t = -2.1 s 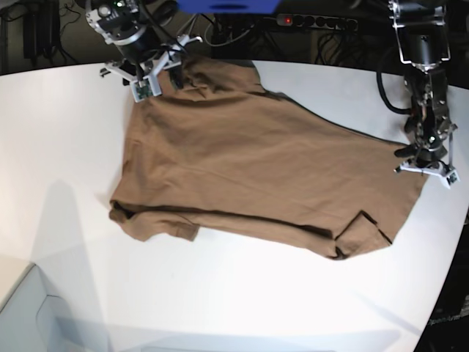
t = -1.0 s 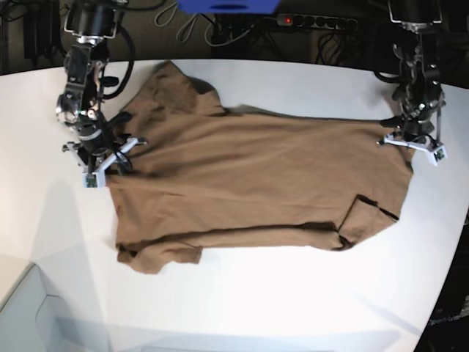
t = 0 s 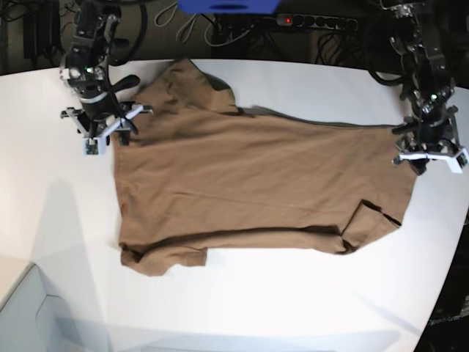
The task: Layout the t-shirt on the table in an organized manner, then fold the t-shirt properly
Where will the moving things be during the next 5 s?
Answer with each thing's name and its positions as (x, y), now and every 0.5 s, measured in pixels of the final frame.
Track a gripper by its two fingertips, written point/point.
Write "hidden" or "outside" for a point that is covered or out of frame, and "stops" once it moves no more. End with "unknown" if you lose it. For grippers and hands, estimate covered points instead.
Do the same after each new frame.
robot's left gripper: (431, 162)/(417, 173) (396, 206)/(383, 218) (376, 219)/(361, 228) (377, 209)/(362, 218) (365, 215)/(362, 217) (370, 239)/(370, 239) (385, 219)/(367, 231) (381, 217)/(368, 225) (379, 229)/(378, 229) (386, 236)/(377, 242) (387, 215)/(368, 227)
robot's right gripper: (127, 145)/(110, 145) (130, 138)/(114, 138) (130, 139)/(114, 139) (130, 139)/(114, 139) (130, 139)/(114, 139) (130, 135)/(114, 135) (130, 134)/(114, 134) (130, 136)/(114, 136) (130, 136)/(114, 136) (130, 136)/(114, 136) (130, 140)/(113, 140)

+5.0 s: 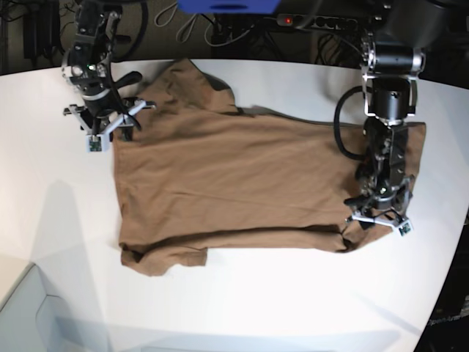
brown t-shirt: (253, 175) (255, 175) (255, 175) (255, 175) (255, 175) (256, 177) (262, 183) (267, 192) stops
robot's left gripper: (388, 215)/(368, 228) (378, 230)/(376, 231) (381, 216)/(371, 222) (384, 211)/(371, 220) (383, 219)/(369, 228) (378, 230)/(376, 231) (402, 273)/(401, 274) (420, 287)/(410, 295) (412, 254)/(395, 268) (430, 198)/(413, 213) (440, 138)/(422, 154)
robot's right gripper: (130, 140)/(113, 140) (130, 140)/(113, 140) (129, 144)/(113, 144) (129, 144)/(113, 144) (129, 144)/(113, 144) (129, 143)/(113, 143) (129, 135)/(113, 136) (129, 129)/(113, 129) (125, 131)/(109, 132) (159, 120)/(133, 123) (170, 110)/(143, 114)

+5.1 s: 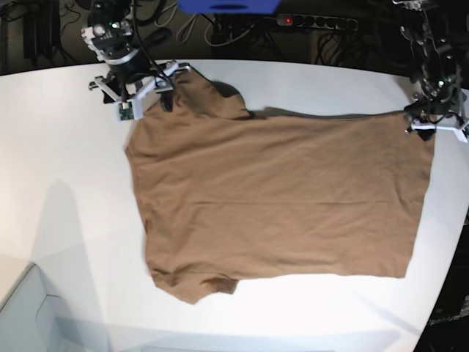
brown t-shirt: (267, 192) (270, 190) (273, 189) (276, 188) (278, 190) (278, 194) (280, 205) (281, 211) stops
robot's left gripper: (443, 125)/(424, 142) (437, 114)/(422, 128) (433, 120)/(425, 128) (432, 120)/(424, 128) (429, 124)/(428, 125) (433, 155)/(433, 156) (438, 176)/(437, 177) (435, 185)/(434, 186) (431, 194)/(430, 195) (430, 197)/(429, 198) (435, 195)/(432, 200)
robot's right gripper: (170, 109)/(143, 113) (170, 105)/(143, 109) (194, 92)/(167, 98) (191, 81)/(177, 84) (180, 103)/(178, 103) (180, 125)/(179, 125) (181, 160)/(180, 160) (183, 174)/(182, 174) (179, 182)/(178, 182) (184, 190)/(183, 190) (190, 200)/(179, 201)

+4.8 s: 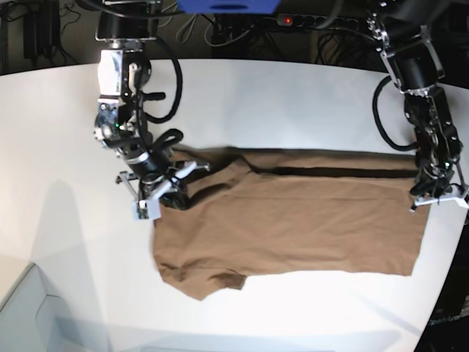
brown t-shirt: (281, 214) (281, 215) (281, 215) (281, 215) (281, 215) (278, 212) (260, 196) (242, 176) (240, 167) stops
robot's left gripper: (431, 197)/(431, 198) (440, 191)/(428, 207) (458, 170)/(448, 188) (444, 165)/(438, 177) (440, 170)/(439, 171) (440, 170)/(439, 171) (425, 158)/(424, 159) (406, 127)/(406, 128) (409, 120)/(408, 121) (403, 115)/(392, 133) (416, 131)/(401, 155)
robot's right gripper: (184, 207)/(183, 207) (190, 199)/(171, 201) (179, 154)/(159, 157) (145, 151)/(127, 151) (154, 143)/(132, 143) (172, 151)/(150, 152) (114, 130)/(112, 129) (91, 106)/(89, 106) (100, 92)/(99, 92) (99, 98)/(77, 98) (74, 113)/(52, 110)

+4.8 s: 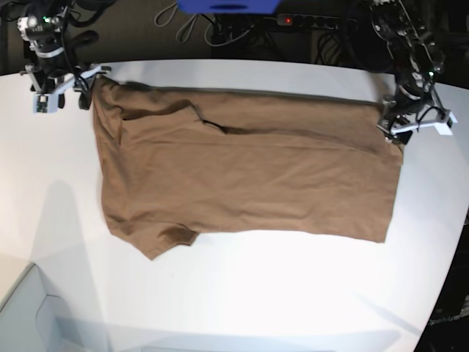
brown t-shirt: (240, 165) (240, 165) (240, 165) (240, 165) (240, 165) (240, 165) (240, 165) (240, 165) (239, 164) (241, 159) (243, 152)
robot's left gripper: (407, 120)/(393, 143) (424, 151)/(409, 176) (432, 200)/(419, 226) (449, 216)/(438, 242) (431, 226)/(411, 245) (417, 244)/(393, 256) (385, 236)/(360, 242) (374, 237)/(370, 238) (362, 250)/(361, 250) (379, 244)/(379, 244) (391, 219)/(391, 219)
robot's right gripper: (88, 107)/(66, 106) (71, 128)/(46, 123) (103, 219)/(76, 216) (126, 236)/(104, 234) (132, 227)/(111, 225) (128, 225)/(119, 224) (130, 224)/(121, 223) (128, 224)/(122, 223) (122, 229)/(118, 228) (121, 218)/(116, 219) (115, 197)/(110, 198)

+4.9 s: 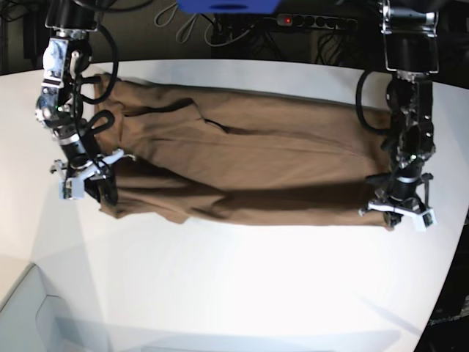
brown t-shirt: (242, 155) (247, 143) (251, 134) (252, 130) (252, 127) (251, 125) stops
robot's left gripper: (389, 229)/(388, 229) (399, 200)/(399, 200) (412, 184)/(412, 184) (409, 166)/(409, 166) (406, 144)/(405, 144) (396, 140)/(396, 141) (397, 139)/(393, 141) (399, 135)/(389, 140) (399, 135)/(389, 139) (417, 134)/(402, 143) (421, 126)/(395, 142)
robot's right gripper: (115, 205)/(110, 206) (117, 175)/(112, 176) (120, 158)/(115, 159) (124, 144)/(120, 145) (125, 141)/(121, 142) (128, 131)/(123, 132) (107, 126)/(82, 130) (112, 138)/(84, 140) (133, 123)/(108, 124) stops

